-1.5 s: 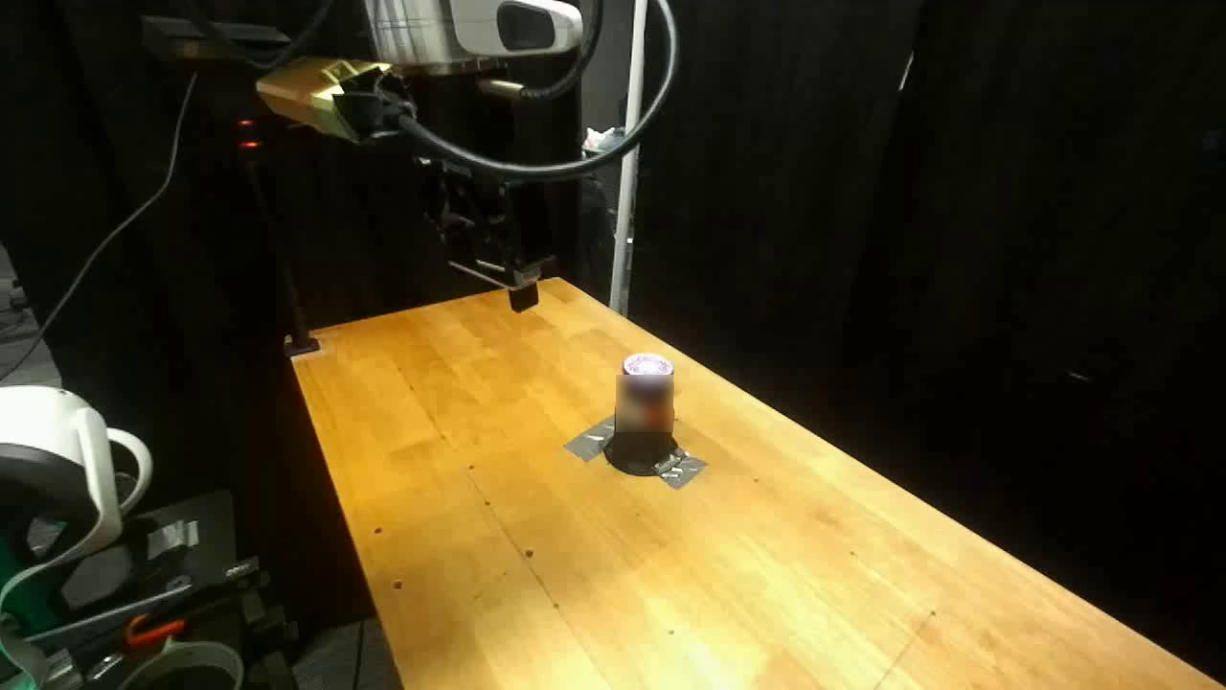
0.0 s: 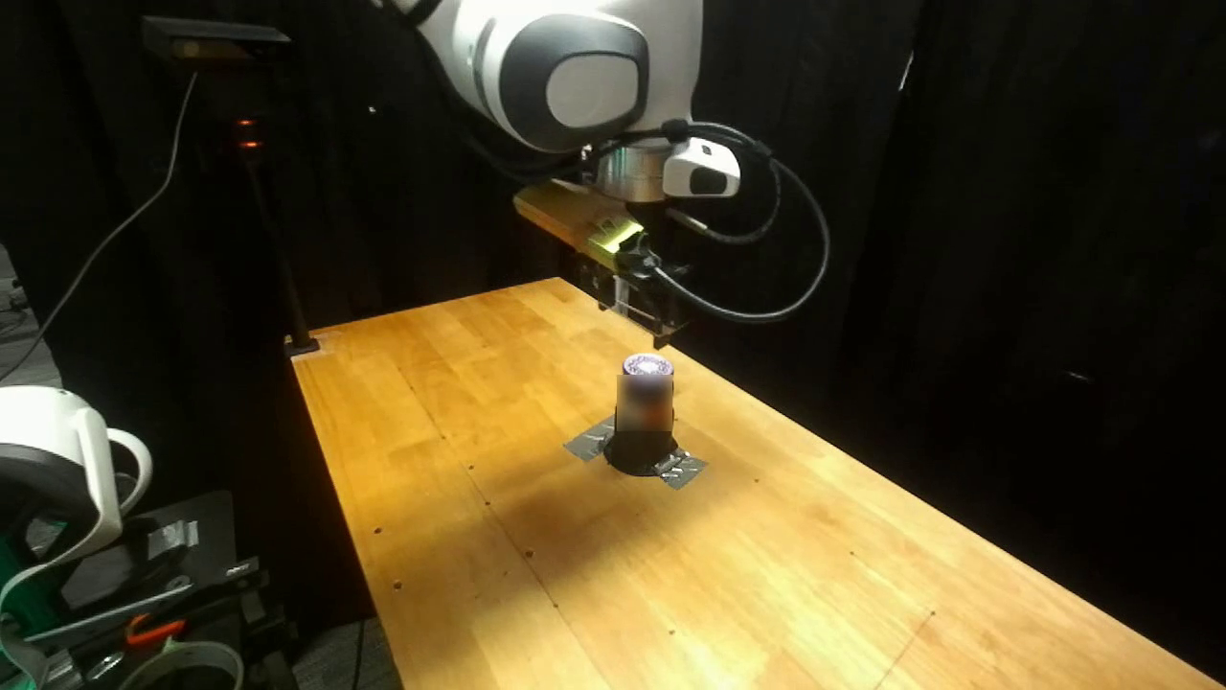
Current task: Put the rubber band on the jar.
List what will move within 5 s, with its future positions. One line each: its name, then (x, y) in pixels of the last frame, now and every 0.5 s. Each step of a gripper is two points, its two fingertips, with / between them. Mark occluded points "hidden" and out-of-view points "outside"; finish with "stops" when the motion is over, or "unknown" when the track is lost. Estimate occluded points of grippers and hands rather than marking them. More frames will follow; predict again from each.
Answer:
thin rubber band: (632, 312) (653, 337) (669, 360) (658, 362) (654, 362) (641, 369) (626, 377) (622, 386) (631, 388) stops
gripper: (660, 345)/(608, 309) (698, 363)/(650, 329) (689, 389)/(644, 353) (677, 391)/(632, 357) (674, 391)/(629, 362) (667, 383)/(624, 357) (643, 407)/(601, 379) (627, 423)/(587, 391) (636, 426)/(598, 390) (640, 420)/(610, 394) (618, 403)/(611, 397)

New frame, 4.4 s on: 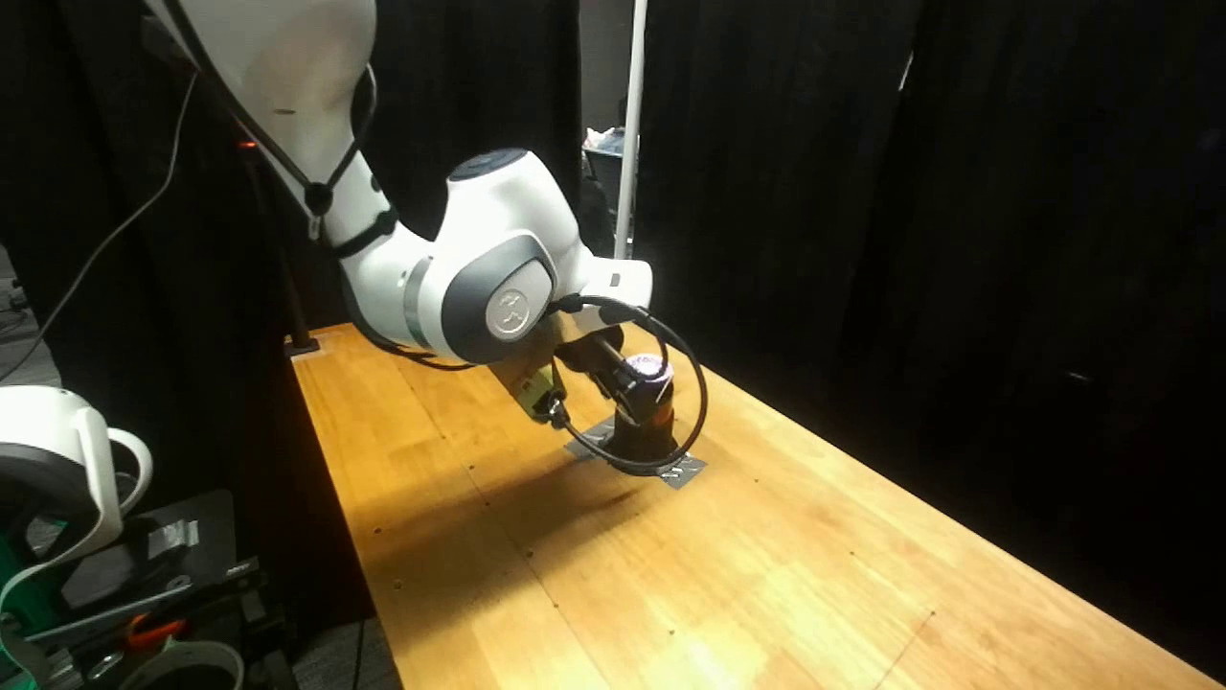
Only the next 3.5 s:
gripper: (644, 424)/(609, 393) (623, 405)/(611, 395) (605, 397)/(599, 391) (580, 394)/(576, 389) (586, 374)/(583, 370) (612, 378)/(607, 373) (648, 374)/(618, 352) (636, 282)/(595, 263)

